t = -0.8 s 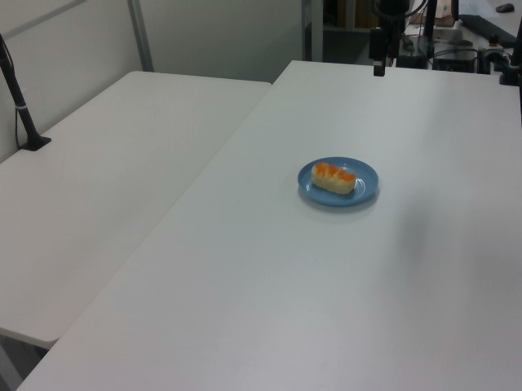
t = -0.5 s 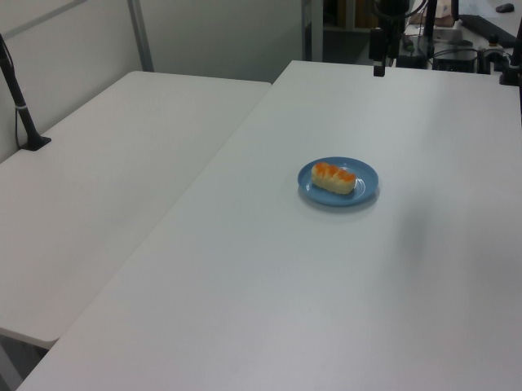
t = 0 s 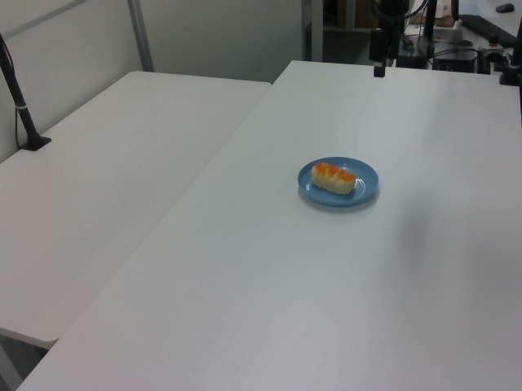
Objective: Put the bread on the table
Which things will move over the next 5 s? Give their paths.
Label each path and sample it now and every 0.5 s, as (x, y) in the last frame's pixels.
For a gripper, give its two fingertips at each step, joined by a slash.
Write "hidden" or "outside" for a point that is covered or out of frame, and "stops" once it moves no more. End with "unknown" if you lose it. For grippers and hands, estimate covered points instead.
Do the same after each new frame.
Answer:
orange-topped bread roll: (334, 178) (334, 178) (334, 178) (334, 178) (333, 178) (331, 171) (326, 177) (320, 207) (319, 226) stops
gripper: (393, 59)/(380, 76) (388, 66)/(375, 83) (359, 104)/(346, 122) (344, 144)/(329, 162) (345, 165)/(329, 184) (341, 176)/(334, 185) (332, 170)/(326, 178) (330, 205)/(323, 217) (328, 194)/(314, 219) (345, 128)/(332, 151) (384, 67)/(372, 84)

